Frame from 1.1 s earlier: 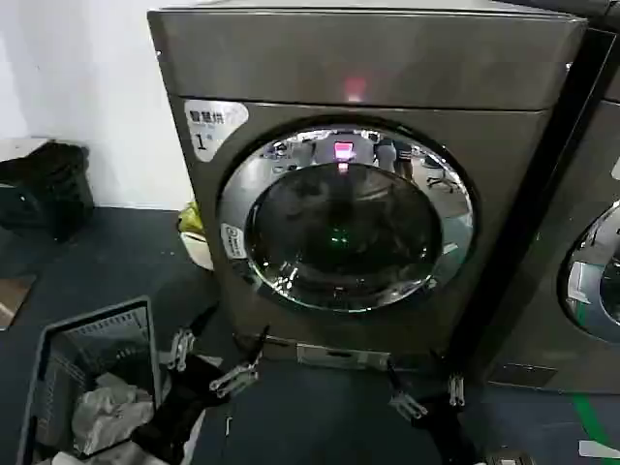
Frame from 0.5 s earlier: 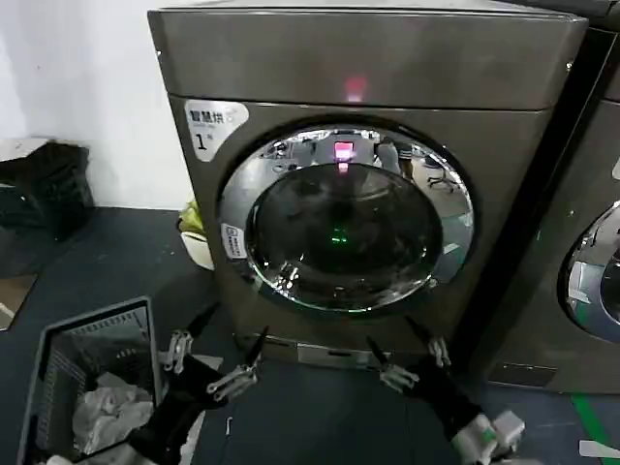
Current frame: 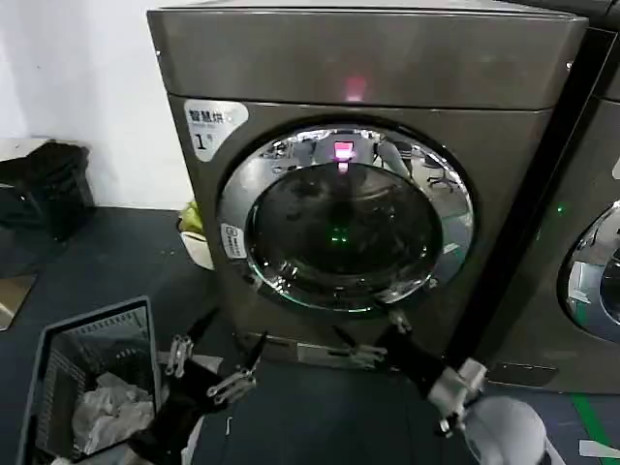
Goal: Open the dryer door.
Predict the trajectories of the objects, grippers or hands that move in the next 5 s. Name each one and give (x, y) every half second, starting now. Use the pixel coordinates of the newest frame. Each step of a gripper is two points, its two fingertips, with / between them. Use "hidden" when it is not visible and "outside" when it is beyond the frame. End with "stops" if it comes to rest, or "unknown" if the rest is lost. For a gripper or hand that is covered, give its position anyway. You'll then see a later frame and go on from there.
round glass dryer door: (345, 220) (345, 220) (345, 220) (345, 220) (345, 220) (343, 226) (341, 239) (344, 258) (350, 277) (355, 296) (374, 313)
left gripper: (219, 306)/(266, 330) (216, 310)/(265, 334) (216, 312)/(264, 337) (216, 313)/(266, 338) (214, 313)/(263, 338) (183, 305)/(230, 328) (123, 290)/(169, 309) (147, 278)/(186, 299) (192, 268)/(224, 292) (237, 257)/(262, 284) (317, 276)/(331, 322)
right gripper: (332, 325)/(372, 296) (290, 309)/(320, 275) (260, 292)/(285, 258) (241, 277)/(267, 245) (226, 274)/(251, 242) (217, 291)/(241, 252) (216, 325)/(238, 274) (256, 363)/(269, 305) (306, 401)/(309, 338) (355, 440)/(349, 371) (458, 402)/(477, 352)

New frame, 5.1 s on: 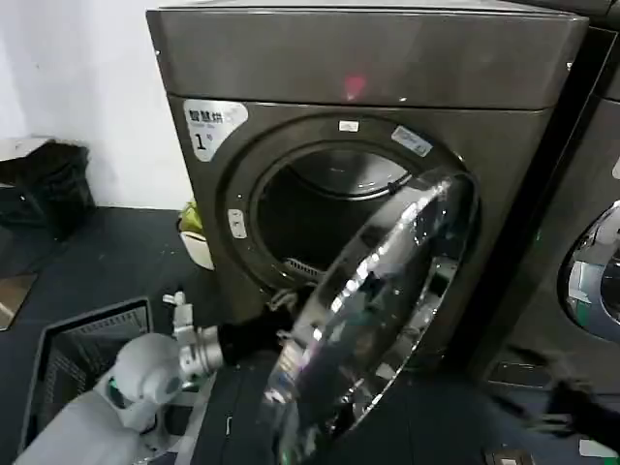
round glass dryer door: (378, 316) (490, 335) (556, 332) (574, 324) (579, 319) (582, 300) stops
left gripper: (334, 282)/(347, 331) (407, 323)/(427, 379) (474, 342)/(499, 402) (522, 336)/(550, 391) (542, 320)/(573, 369) (517, 285)/(550, 330) (418, 263)/(445, 312) (309, 302)/(328, 344) (204, 330)/(207, 374) (160, 346)/(147, 392) (131, 360)/(103, 408)

